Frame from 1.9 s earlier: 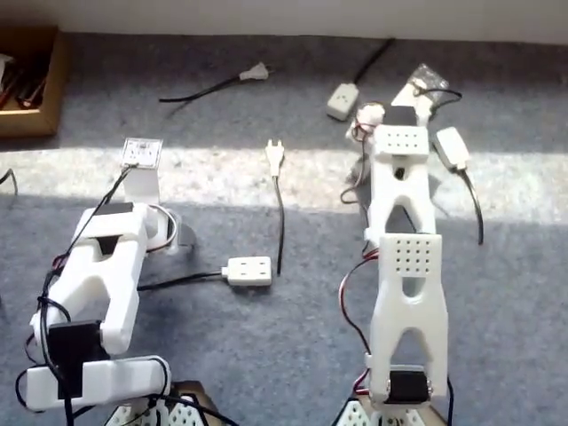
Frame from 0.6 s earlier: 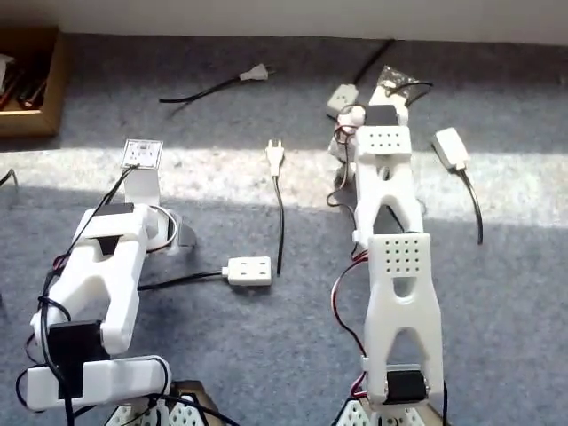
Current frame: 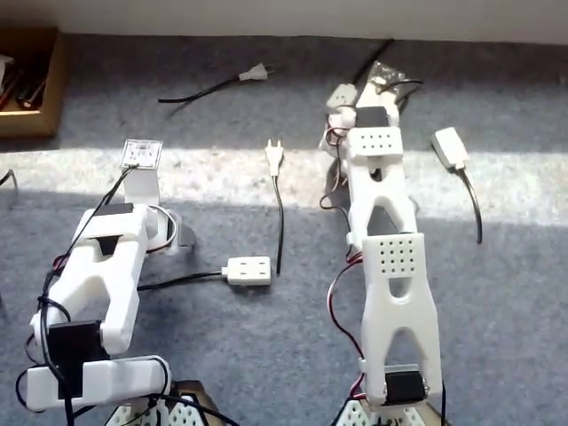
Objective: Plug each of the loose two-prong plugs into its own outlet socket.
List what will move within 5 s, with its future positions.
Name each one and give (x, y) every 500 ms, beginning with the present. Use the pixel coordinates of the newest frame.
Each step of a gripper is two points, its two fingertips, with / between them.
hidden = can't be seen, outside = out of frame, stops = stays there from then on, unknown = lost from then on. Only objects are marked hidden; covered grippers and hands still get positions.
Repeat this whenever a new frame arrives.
left gripper: (172, 247)/(193, 245) (172, 247)/(193, 245) (172, 247)/(193, 245) (172, 247)/(195, 245) (168, 226)/(198, 226) (146, 185)/(192, 185) (154, 235)/(206, 254) (157, 221)/(255, 286) (157, 203)/(248, 275) (160, 197)/(246, 256) (147, 198)/(240, 246)
right gripper: (338, 165)/(352, 179) (360, 163)/(375, 178) (364, 166)/(378, 180) (370, 175)/(386, 181) (339, 185)/(357, 183) (297, 217)/(315, 209) (265, 231)/(282, 222) (275, 213)/(293, 207) (251, 239)/(268, 232) (249, 249)/(265, 241) (263, 257)/(279, 248)

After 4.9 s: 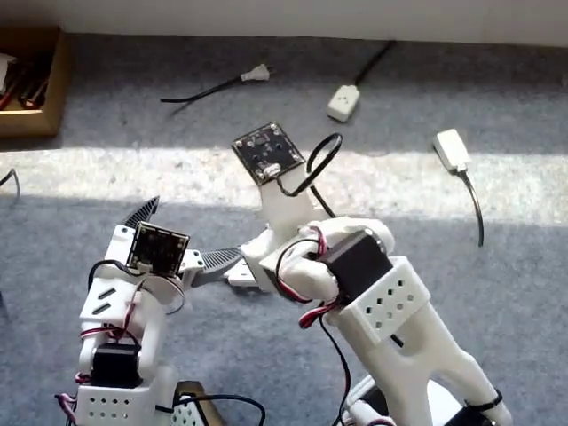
left gripper: (159, 196)/(248, 251) (101, 206)/(204, 224) (94, 217)/(199, 222) (91, 222)/(197, 222) (91, 222)/(197, 222) (91, 222)/(197, 222) (91, 222)/(197, 222) (91, 222)/(197, 222) (91, 222)/(197, 222) (91, 222)/(197, 222) (113, 225)/(209, 242)
right gripper: (259, 262)/(275, 252) (279, 238)/(296, 233) (270, 252)/(288, 249) (266, 261)/(284, 258) (265, 265)/(283, 262) (262, 267)/(280, 264) (263, 274)/(281, 271) (260, 274)/(277, 269) (259, 275)/(279, 268) (264, 282)/(286, 272) (331, 268)/(371, 269)

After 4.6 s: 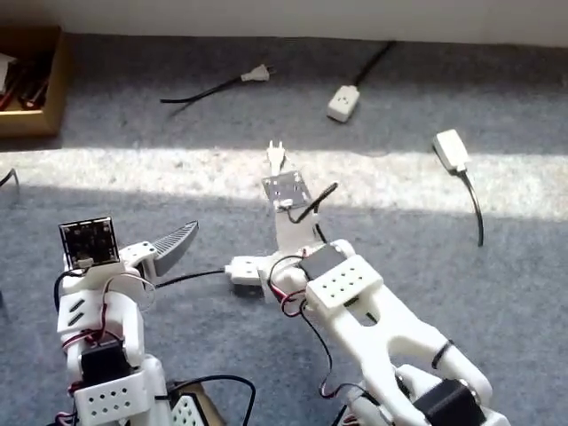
left gripper: (91, 222)/(197, 222) (118, 226)/(212, 247) (145, 230)/(226, 273) (167, 236)/(216, 297) (217, 245)/(234, 305) (236, 252)/(243, 298) outside outside outside (0, 238)/(34, 231) (37, 206)/(98, 210)
right gripper: (264, 283)/(288, 272) (347, 264)/(392, 268) (430, 244)/(496, 264) (453, 270)/(551, 297) (427, 296)/(528, 324) (424, 297)/(525, 326) (423, 298)/(523, 326) (422, 299)/(521, 326) (421, 299)/(519, 327) (421, 299)/(519, 327) (460, 256)/(547, 285)

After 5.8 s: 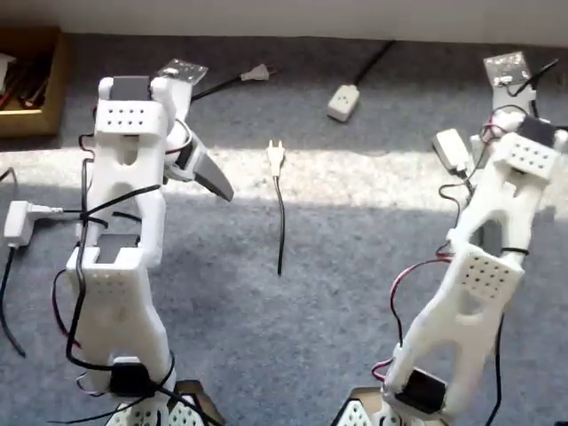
white outlet socket: (452, 151) (436, 145) (421, 154) (407, 163) (394, 169) (380, 175) (375, 178) (375, 178) (374, 180) (353, 184) (324, 187)
left gripper: (155, 173)/(231, 197) (155, 172)/(232, 193) (155, 171)/(232, 192) (155, 170)/(232, 190) (155, 169)/(232, 190) (155, 169)/(232, 189) (147, 169)/(224, 185) (142, 169)/(219, 182) (142, 169)/(219, 182) (142, 169)/(219, 182) (163, 167)/(236, 186)
right gripper: (485, 152)/(564, 147) (457, 158)/(537, 152) (425, 159)/(505, 151) (401, 157)/(474, 150) (392, 160)/(454, 163) (383, 162)/(434, 175) (374, 167)/(412, 187) (373, 170)/(394, 196) (377, 170)/(381, 202) (366, 176)/(369, 203) (356, 193)/(369, 211)

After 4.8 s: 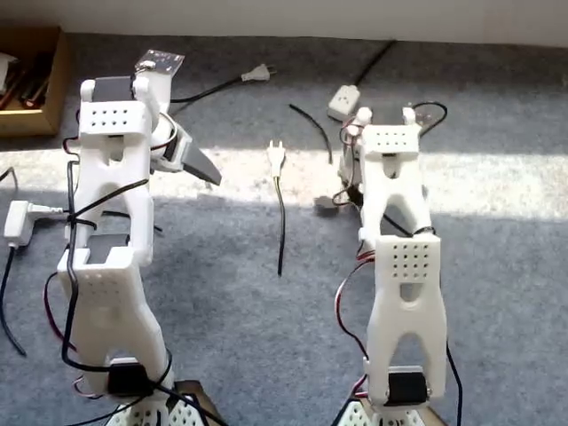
white outlet socket: (325, 186) (323, 189) (323, 189) (323, 189) (323, 190) (322, 195) (307, 206) (285, 231) (266, 263) (246, 296) (234, 285)
left gripper: (142, 169)/(219, 182) (194, 165)/(262, 192) (256, 164)/(314, 196) (278, 181)/(326, 215) (305, 188)/(351, 218) (306, 190)/(338, 211) (293, 201)/(313, 227) (272, 225)/(284, 259) (251, 252)/(258, 289) (231, 279)/(232, 320) (200, 267)/(208, 298)
right gripper: (350, 184)/(358, 205) (366, 206)/(385, 221) (414, 284)/(430, 295) (413, 296)/(429, 308) (412, 299)/(428, 311) (412, 299)/(428, 311) (413, 299)/(429, 310) (413, 299)/(429, 310) (413, 299)/(429, 310) (413, 299)/(429, 310) (405, 288)/(422, 297)

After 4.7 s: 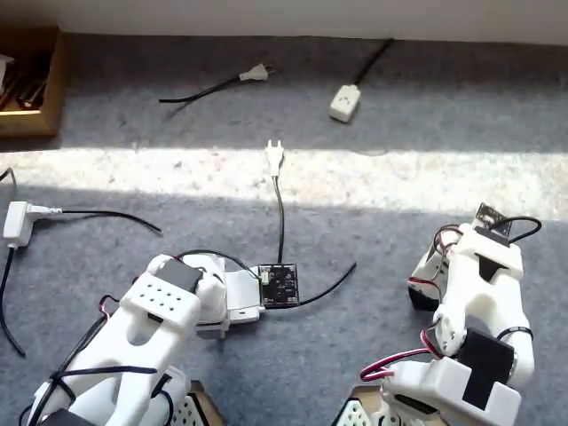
white outlet socket: (238, 309) (232, 269) (230, 253) (249, 285) (262, 307) stops
white two-prong plug: (276, 159) (276, 159) (276, 159) (276, 159) (276, 159) (276, 159) (276, 159) (276, 159) (276, 159) (291, 172) (328, 206)
left gripper: (223, 290)/(222, 332) (185, 252)/(198, 275) (188, 241)/(203, 257) (222, 277)/(230, 293) (214, 291)/(223, 303) (176, 278)/(192, 283) (152, 272)/(171, 271) (135, 276)/(154, 273) (116, 277)/(135, 272) (121, 272)/(141, 269) (124, 272)/(144, 269)
right gripper: (413, 299)/(429, 310) (401, 280)/(418, 289) (391, 293)/(409, 301) (393, 304)/(412, 309) (394, 282)/(413, 285) (390, 248)/(408, 249) (371, 209)/(390, 209) (319, 199)/(338, 196) (276, 233)/(295, 227) (294, 252)/(310, 245) (344, 271)/(358, 264)

